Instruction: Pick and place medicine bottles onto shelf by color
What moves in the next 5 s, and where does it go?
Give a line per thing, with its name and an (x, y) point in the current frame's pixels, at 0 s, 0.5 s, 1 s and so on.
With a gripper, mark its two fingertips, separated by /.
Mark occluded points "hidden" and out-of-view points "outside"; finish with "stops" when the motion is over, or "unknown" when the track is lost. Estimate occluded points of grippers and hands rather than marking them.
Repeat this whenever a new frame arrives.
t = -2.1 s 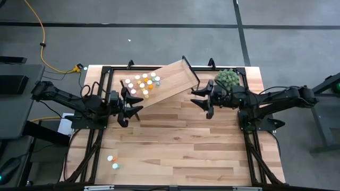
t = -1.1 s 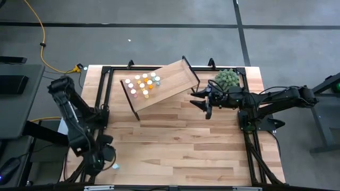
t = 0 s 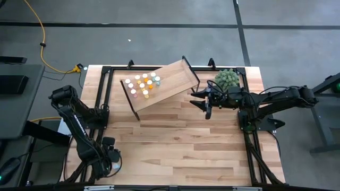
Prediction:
orange medicine bottle: hidden hidden hidden (110, 152) (125, 133) (151, 102) hidden hidden hidden hidden hidden
robot's left gripper: (111, 155)/(110, 163) (111, 156)/(109, 163) (111, 156)/(110, 162) (108, 157)/(107, 161) (123, 131)/(122, 136) (152, 93)/(153, 98) (151, 85)/(153, 89) stops

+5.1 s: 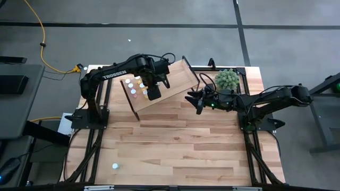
robot's left gripper: (152, 85)/(154, 90) (154, 82)/(156, 88) (161, 77)/(164, 84) (148, 105)/(148, 112) (144, 104)/(144, 112) (145, 109)/(144, 117) (118, 155)/(115, 163) (114, 161)/(112, 169) (116, 162)/(115, 170) stops
robot's right gripper: (185, 97)/(187, 93) (185, 97)/(187, 93) (185, 97)/(187, 93) (184, 99)/(186, 94) (184, 105)/(184, 98) (185, 108)/(184, 101) stops

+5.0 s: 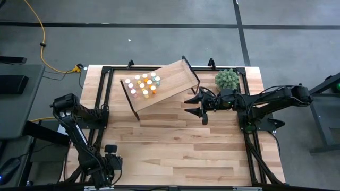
mint green medicine bottle: hidden hidden (154, 112) (165, 94) hidden hidden hidden hidden (161, 86) stops
robot's left gripper: (116, 164)/(115, 169) (118, 159)/(117, 164) (146, 122)/(146, 126) (162, 90)/(163, 94) (160, 85)/(161, 88) (160, 85)/(161, 89) (162, 79)/(165, 86) (168, 70)/(171, 78) (152, 84)/(153, 94) (137, 93)/(135, 102) (137, 92)/(135, 102)
robot's right gripper: (184, 109)/(184, 103) (184, 109)/(184, 103) (184, 109)/(184, 103) (184, 109)/(184, 103) (184, 109)/(184, 103) (184, 107)/(184, 101) (184, 107)/(184, 101) (184, 107)/(184, 101) (184, 108)/(184, 101) (186, 102)/(185, 95) (185, 102)/(185, 95)

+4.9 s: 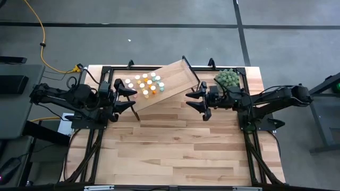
robot's left gripper: (137, 92)/(135, 102) (126, 88)/(125, 95) (125, 104)/(125, 104) (132, 105)/(132, 105) stops
robot's right gripper: (186, 102)/(185, 95) (185, 101)/(185, 95) (185, 98)/(185, 92) (185, 98)/(185, 93) (190, 102)/(190, 99) (214, 105)/(214, 105) (213, 108)/(213, 108) stops

